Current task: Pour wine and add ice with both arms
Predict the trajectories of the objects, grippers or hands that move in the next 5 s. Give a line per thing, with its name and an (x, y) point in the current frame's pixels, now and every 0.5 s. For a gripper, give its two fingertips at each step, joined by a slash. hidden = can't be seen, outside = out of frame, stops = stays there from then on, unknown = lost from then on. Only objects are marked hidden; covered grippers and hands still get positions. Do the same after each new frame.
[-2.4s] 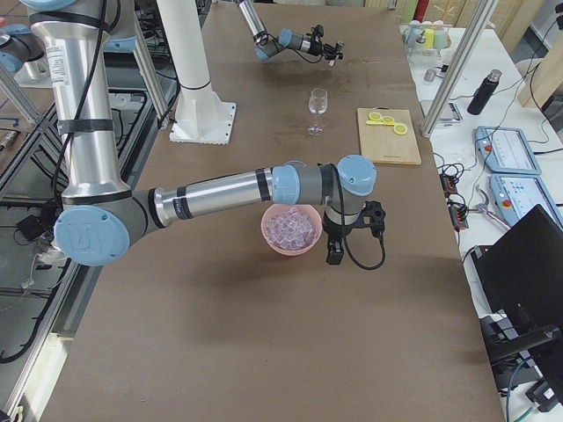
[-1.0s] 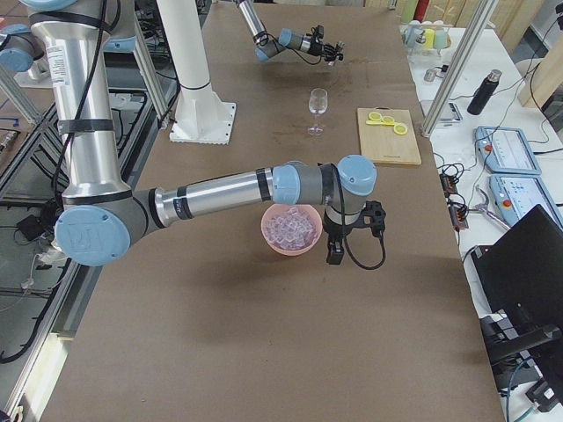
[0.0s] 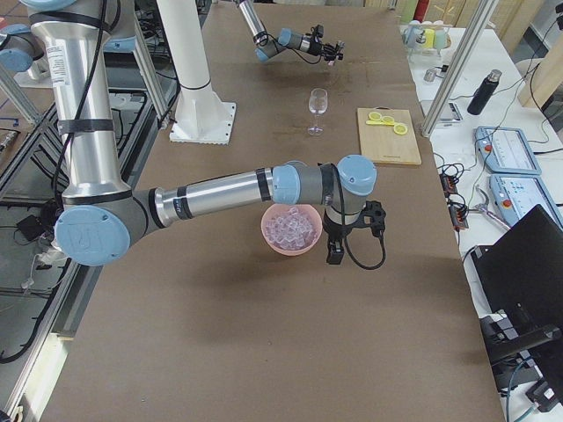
robot's left gripper: (342, 58)/(342, 60) (341, 59)/(341, 61) (341, 59)/(341, 61) (341, 58)/(341, 62) (341, 58)/(341, 63) (338, 56)/(337, 66) (334, 50)/(332, 59) (333, 40)/(330, 48) (340, 24)/(338, 32) (340, 17)/(340, 25) (339, 16)/(339, 24)
robot's right gripper: (328, 232)/(330, 261) (328, 232)/(330, 261) (328, 233)/(330, 261) (328, 233)/(330, 261) (328, 232)/(330, 261) (328, 232)/(330, 261) (328, 233)/(330, 261) (328, 230)/(330, 258) (329, 226)/(331, 254) (329, 205)/(333, 232) (319, 185)/(323, 208)

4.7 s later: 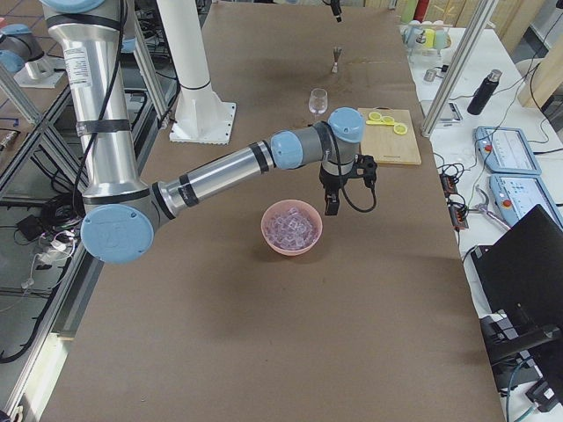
clear ice cube: (299, 227) (299, 227) (299, 227) (299, 227) (299, 227) (299, 227) (299, 227) (299, 226) (299, 226) (302, 220) (308, 206)
robot's right gripper: (326, 191)/(328, 216) (311, 190)/(317, 213) (298, 201)/(305, 224) (294, 207)/(302, 227) (292, 212)/(300, 230) (293, 214)/(299, 230) (292, 215)/(298, 229) (292, 218)/(297, 230) (293, 221)/(296, 228) (295, 218)/(297, 224) (304, 199)/(306, 205)

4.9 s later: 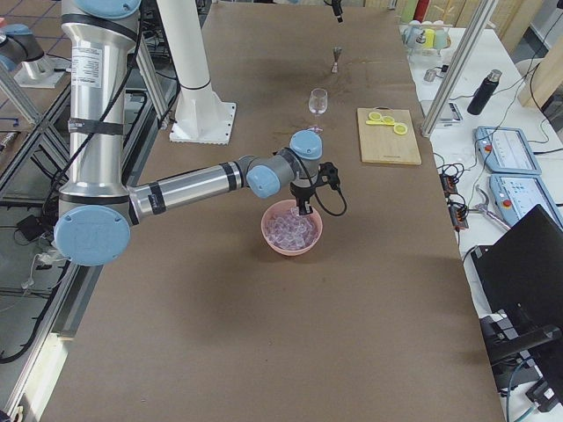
clear ice cube: (305, 215) (314, 185) (322, 155) (329, 128) (325, 115) (321, 101) (320, 96) (319, 92) (319, 96) (318, 105) hidden
robot's left gripper: (340, 17)/(340, 25) (344, 14)/(345, 22) (349, 5)/(351, 13) outside/(346, 5) outside/(340, 7) stops
robot's right gripper: (300, 208)/(302, 214) (317, 172)/(319, 178) (327, 144)/(328, 150) (329, 122)/(330, 128) (325, 105)/(325, 110) (323, 96)/(322, 102) (320, 89)/(319, 94) (321, 86)/(321, 91) (321, 86)/(321, 92) (321, 82)/(320, 96) (324, 79)/(323, 98)

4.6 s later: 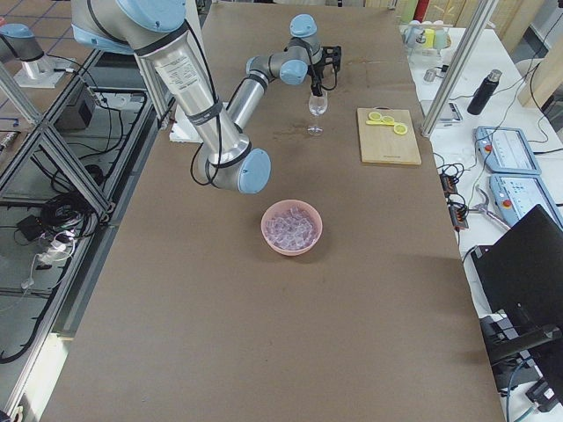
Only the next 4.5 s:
robot's left gripper: (340, 1)/(339, 9) outside/(342, 8) outside/(346, 4) outside/(342, 4) outside/(335, 3) outside stops
robot's right gripper: (321, 82)/(320, 96) (326, 80)/(324, 99) (342, 103)/(343, 123) (344, 152)/(353, 172) (336, 211)/(346, 234) (317, 257)/(322, 286) (309, 272)/(312, 303) (309, 271)/(311, 303) (309, 270)/(311, 302) (311, 266)/(314, 298)

